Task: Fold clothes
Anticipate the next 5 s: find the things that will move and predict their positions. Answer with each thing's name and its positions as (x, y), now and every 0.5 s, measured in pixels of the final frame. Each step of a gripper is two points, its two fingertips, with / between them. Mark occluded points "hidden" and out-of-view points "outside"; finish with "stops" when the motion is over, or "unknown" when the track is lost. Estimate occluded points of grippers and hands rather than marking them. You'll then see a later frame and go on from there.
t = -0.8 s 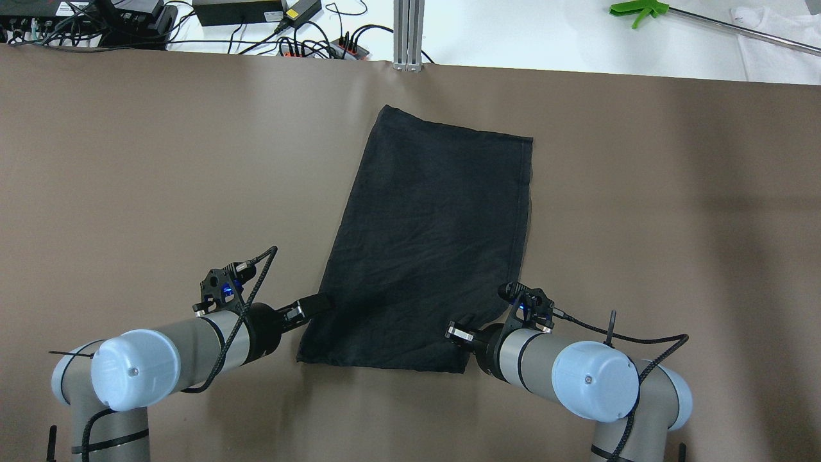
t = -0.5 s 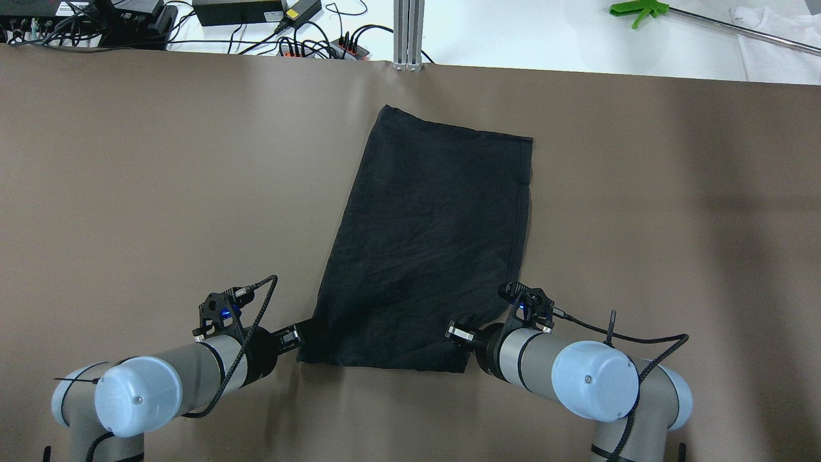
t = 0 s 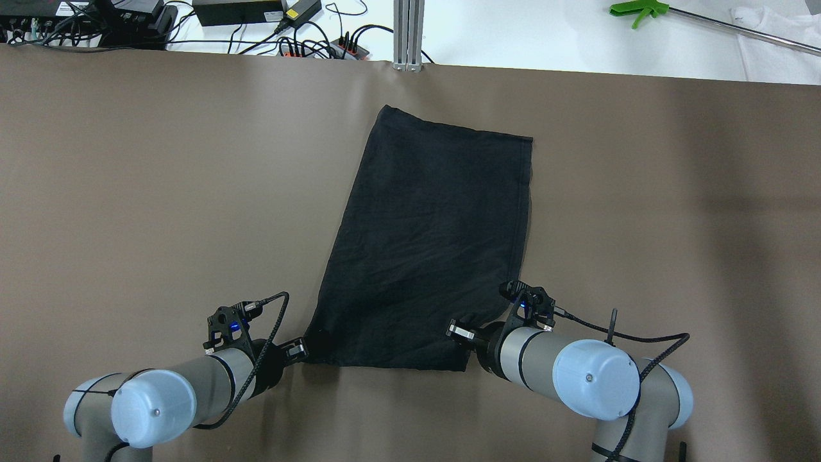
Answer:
black garment: (427, 248) (428, 248) (429, 250) (430, 278) (434, 264) (439, 248) (441, 237) (443, 233) stops
robot's left gripper: (291, 352)/(329, 336) (300, 353)/(325, 343) (324, 345)/(325, 345) (317, 353)/(319, 352) (328, 354)/(329, 353) (354, 262)/(356, 261) (366, 194)/(368, 194) (379, 174)/(380, 173) (373, 173)/(375, 172) (370, 171)/(378, 166) (333, 144)/(367, 122)
robot's right gripper: (454, 333)/(455, 334) (453, 333)/(455, 334) (453, 333)/(455, 334) (454, 362)/(456, 363) (468, 366)/(470, 367) (491, 282)/(493, 283) (500, 243)/(502, 244) (492, 222)/(493, 224) (494, 218)/(496, 219) (491, 209)/(501, 217) (483, 182)/(517, 209)

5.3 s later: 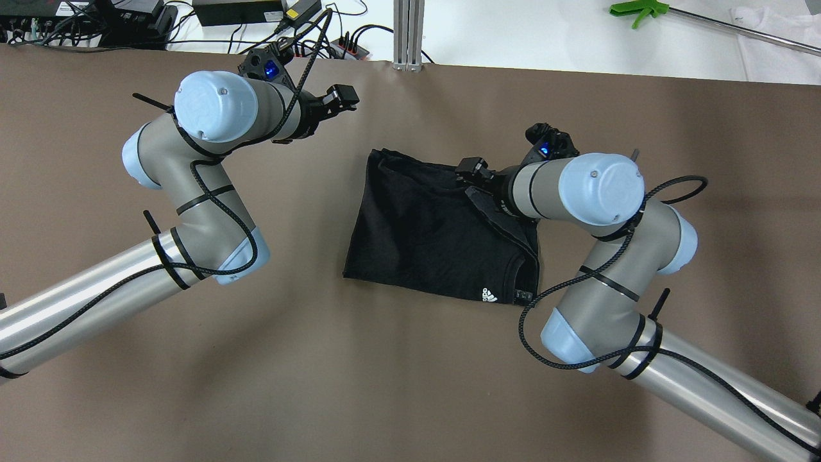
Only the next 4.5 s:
robot's left gripper: (313, 129)/(352, 106) (288, 115)/(328, 93) (279, 113)/(318, 91) (279, 113)/(318, 90) (281, 114)/(320, 92) (282, 114)/(321, 91) (232, 102)/(273, 86) (86, 81)/(134, 79) outside outside
robot's right gripper: (461, 178)/(497, 205) (432, 207)/(469, 227) (438, 217)/(475, 235) (447, 212)/(483, 229) (473, 196)/(509, 212) (525, 163)/(563, 177) (600, 143)/(641, 148) (741, 163)/(784, 149) outside outside

